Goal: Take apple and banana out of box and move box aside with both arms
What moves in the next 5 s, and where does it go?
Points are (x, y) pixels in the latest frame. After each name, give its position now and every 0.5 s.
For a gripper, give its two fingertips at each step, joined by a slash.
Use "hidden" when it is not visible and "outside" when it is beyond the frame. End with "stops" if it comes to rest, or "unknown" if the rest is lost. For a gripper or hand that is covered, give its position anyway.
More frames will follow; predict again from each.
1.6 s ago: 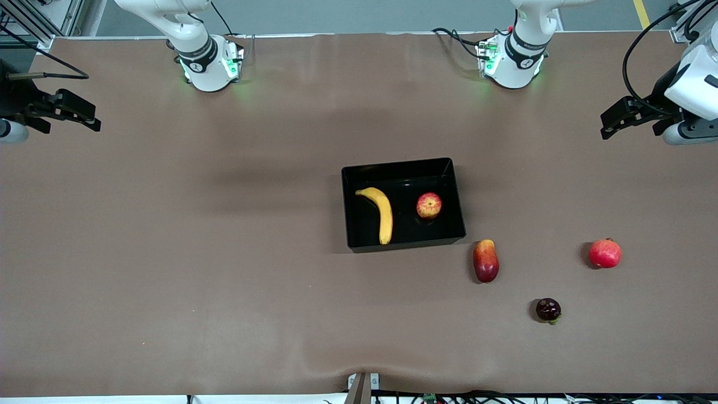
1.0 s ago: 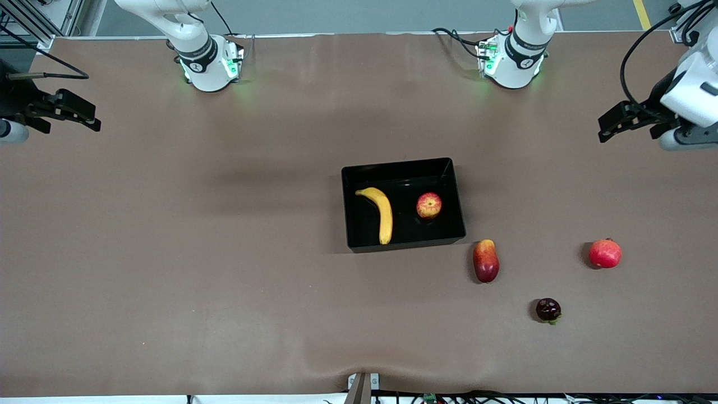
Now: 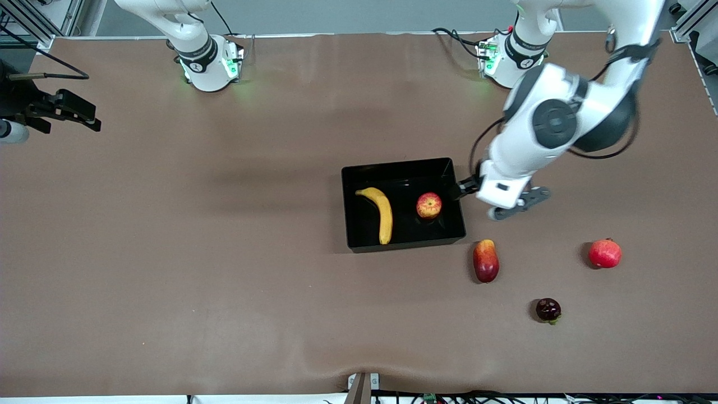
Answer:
red-yellow apple: (429, 205) hidden hidden (430, 205) (436, 208) (454, 220) (520, 244) (525, 252) stops
robot's left gripper: (458, 196)/(489, 181) (417, 204)/(444, 188) (416, 214)/(440, 197) (412, 210)/(435, 195) (419, 207)/(439, 194) (443, 220)/(466, 206) (508, 242)/(531, 229) (513, 252)/(534, 241) (511, 256)/(534, 244) (518, 256)/(547, 241) (456, 237)/(489, 225)

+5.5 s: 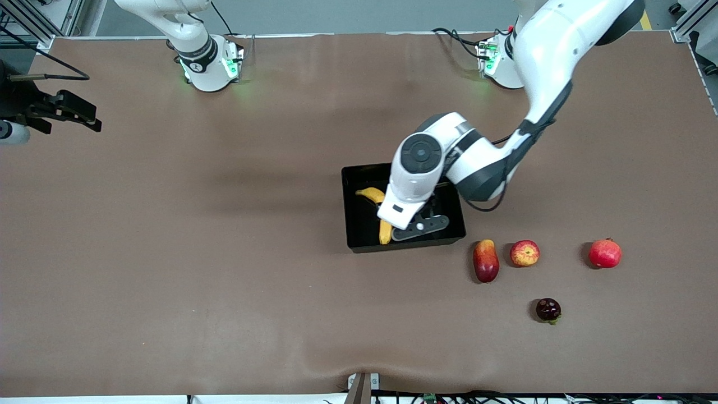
yellow banana: (379, 213) (379, 213) (379, 213) (378, 215) (387, 222) (420, 231) (483, 237) (554, 232) (572, 232) (561, 235) (556, 240)
robot's left gripper: (387, 218)/(418, 209) (371, 217)/(400, 207) (368, 218)/(394, 207) (374, 218)/(387, 212) (375, 226)/(386, 221) (407, 234)/(419, 228) (485, 239)/(500, 235) (557, 233)/(572, 232) (575, 230)/(589, 230) (561, 238)/(574, 239) (555, 243)/(567, 244)
robot's right gripper: (52, 129)/(98, 127) (52, 129)/(98, 127) (52, 129)/(98, 127) (52, 129)/(98, 127) (52, 129)/(98, 128) (94, 152)/(138, 147) (159, 181)/(200, 169) (240, 205)/(274, 189) (282, 221)/(311, 203) (303, 229)/(331, 212) (330, 235)/(357, 219)

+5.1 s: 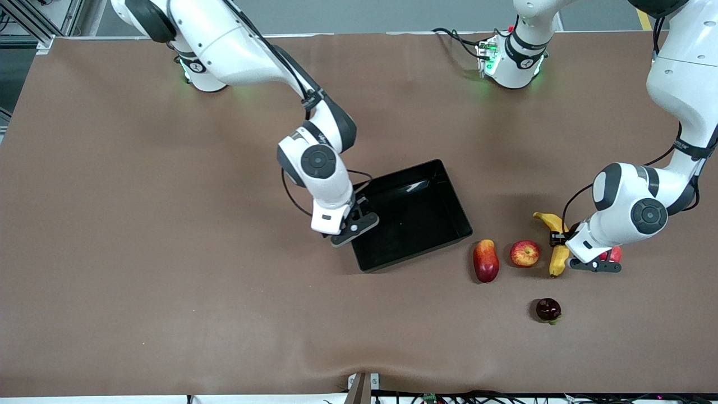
black box: (404, 215) (405, 215) (405, 205) (383, 217) (318, 238) (244, 244) (171, 237) (154, 236) (145, 241) stops
robot's left gripper: (554, 244)/(567, 245) (563, 252)/(595, 254) (599, 239)/(640, 237) (627, 212)/(674, 207) (617, 192)/(667, 192) (603, 171)/(652, 171) (599, 144)/(648, 143) (597, 142)/(645, 141) (602, 143)/(649, 141) (611, 144)/(658, 141) (613, 144)/(660, 141)
robot's right gripper: (336, 234)/(363, 218) (349, 236)/(369, 225) (356, 235)/(358, 234) (324, 238)/(326, 237) (250, 248)/(253, 248) (179, 248)/(181, 248) (106, 238)/(108, 238) (96, 237)/(98, 237) (91, 241)/(93, 242) (79, 243)/(98, 242) (70, 243)/(100, 240)

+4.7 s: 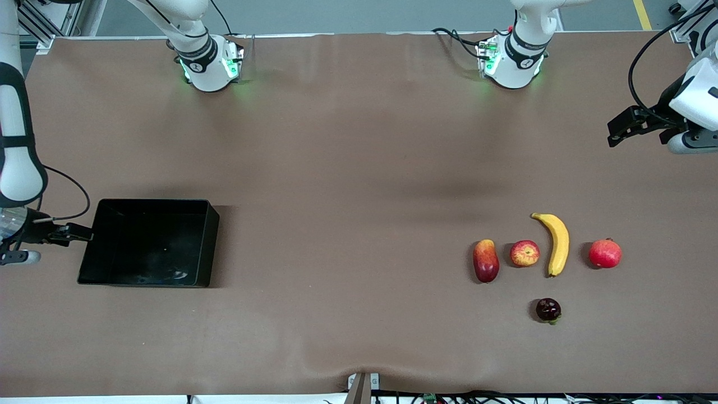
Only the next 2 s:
robot's right gripper: (68, 243)/(95, 241) (82, 239)/(113, 238) (97, 211)/(132, 212) (84, 162)/(123, 160) (78, 126)/(121, 127)

